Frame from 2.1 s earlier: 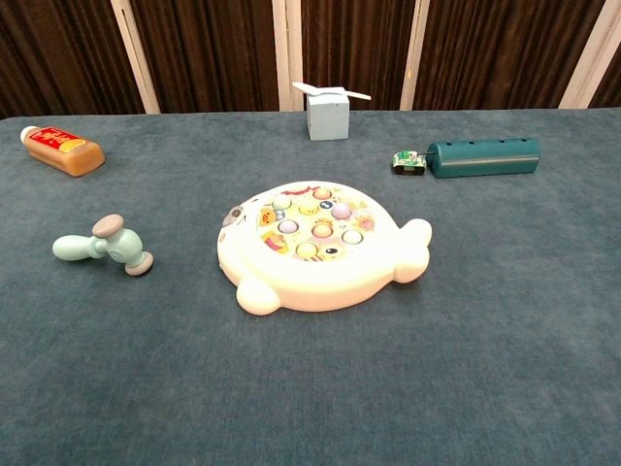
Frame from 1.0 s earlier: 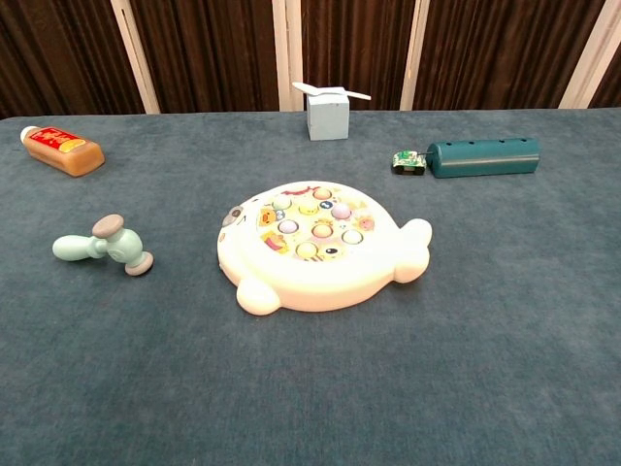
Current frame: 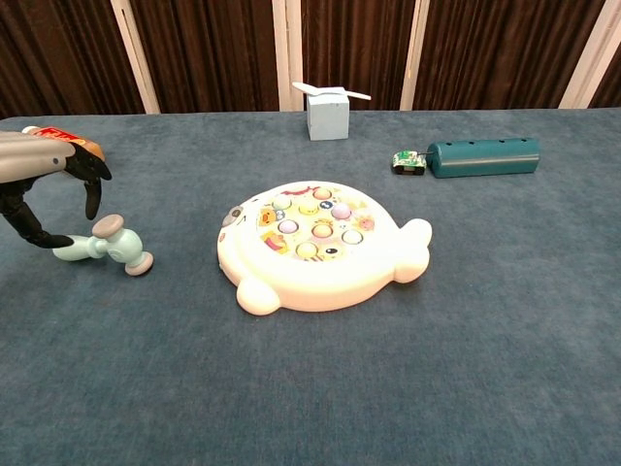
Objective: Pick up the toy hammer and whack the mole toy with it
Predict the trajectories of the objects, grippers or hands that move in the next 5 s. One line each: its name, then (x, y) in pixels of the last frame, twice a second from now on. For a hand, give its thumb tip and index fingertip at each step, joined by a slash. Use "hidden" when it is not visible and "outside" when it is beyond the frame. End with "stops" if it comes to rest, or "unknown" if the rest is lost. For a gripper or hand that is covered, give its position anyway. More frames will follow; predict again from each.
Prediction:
mint green toy hammer: (106, 246) (106, 246) (106, 246) (106, 245) (105, 246) (107, 232) (110, 223) (116, 220) (140, 188) (188, 150) (232, 138)
five-fingered robot hand: (72, 242)/(90, 217) (91, 249)/(105, 224) (103, 253)/(119, 230) (107, 253)/(121, 231) (106, 254)/(120, 234) (109, 239)/(123, 219) (112, 231)/(125, 210) (120, 228)/(132, 207) (146, 195)/(155, 172) (196, 156)/(205, 132) (244, 144)/(253, 119)

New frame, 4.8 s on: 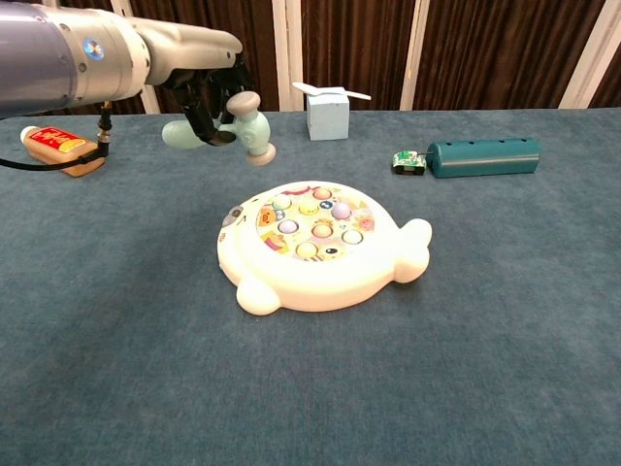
mint green toy hammer: (223, 131) (245, 148) (239, 161) (246, 173) (255, 159) (273, 159) (277, 168) (278, 176) (282, 166) (236, 155) (138, 182)
five-fingered robot hand: (234, 137)/(243, 112) (258, 154)/(269, 130) (251, 168)/(262, 146) (259, 180)/(271, 157) (268, 166)/(278, 143) (286, 166)/(297, 144) (291, 175)/(302, 152) (292, 183)/(304, 161) (296, 173)/(307, 150) (249, 162)/(261, 136) (151, 188)/(160, 162)

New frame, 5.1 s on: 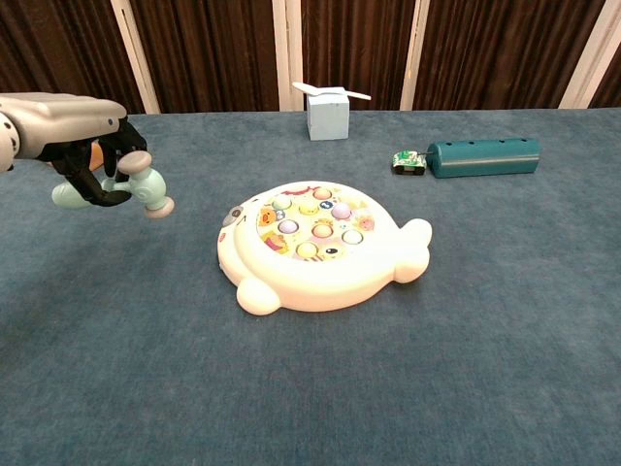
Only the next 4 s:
mint green toy hammer: (116, 188) (108, 224) (108, 241) (108, 246) (105, 249) (107, 244) stops
five-fingered robot hand: (130, 194)/(139, 168) (121, 231)/(131, 206) (120, 248)/(130, 223) (115, 253)/(125, 226) (108, 257)/(121, 230) (109, 251)/(122, 223) (107, 246)/(120, 219) (100, 239)/(115, 209) (89, 230)/(111, 193)

